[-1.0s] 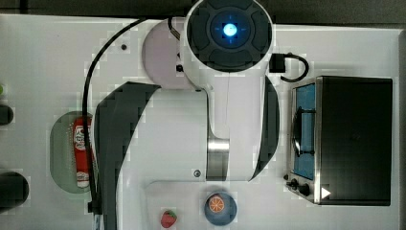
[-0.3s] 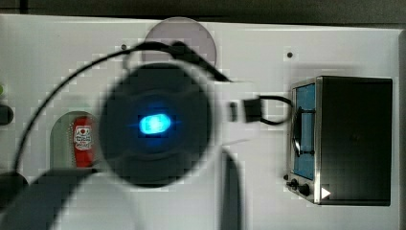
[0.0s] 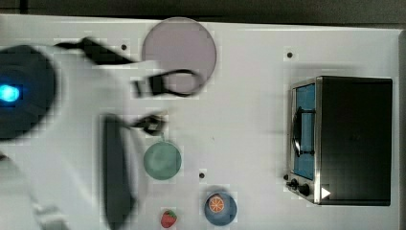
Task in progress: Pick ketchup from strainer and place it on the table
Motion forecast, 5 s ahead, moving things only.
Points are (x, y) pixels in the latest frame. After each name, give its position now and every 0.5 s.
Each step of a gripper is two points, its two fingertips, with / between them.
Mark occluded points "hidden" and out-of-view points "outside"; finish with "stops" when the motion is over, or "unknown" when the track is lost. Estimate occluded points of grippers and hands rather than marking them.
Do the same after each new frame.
red ketchup bottle: hidden (84, 150) (84, 150) (85, 150) (86, 149) (85, 147) (68, 140) (70, 123) (121, 98) hidden (229, 103)
gripper: (147, 121)/(107, 101) (72, 151)/(35, 149) (57, 152)/(23, 155) (81, 150)/(53, 153) (97, 152)/(71, 152) (93, 147)/(75, 147) (72, 144)/(51, 141) (63, 140)/(38, 136) (127, 103)/(105, 96) (226, 94)/(206, 83) (241, 111)/(222, 101)

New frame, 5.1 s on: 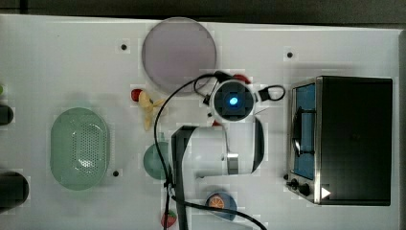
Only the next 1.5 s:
gripper: (236, 118)/(217, 109) (219, 136)/(201, 129) (225, 134)/(200, 124) (230, 108)/(202, 90)

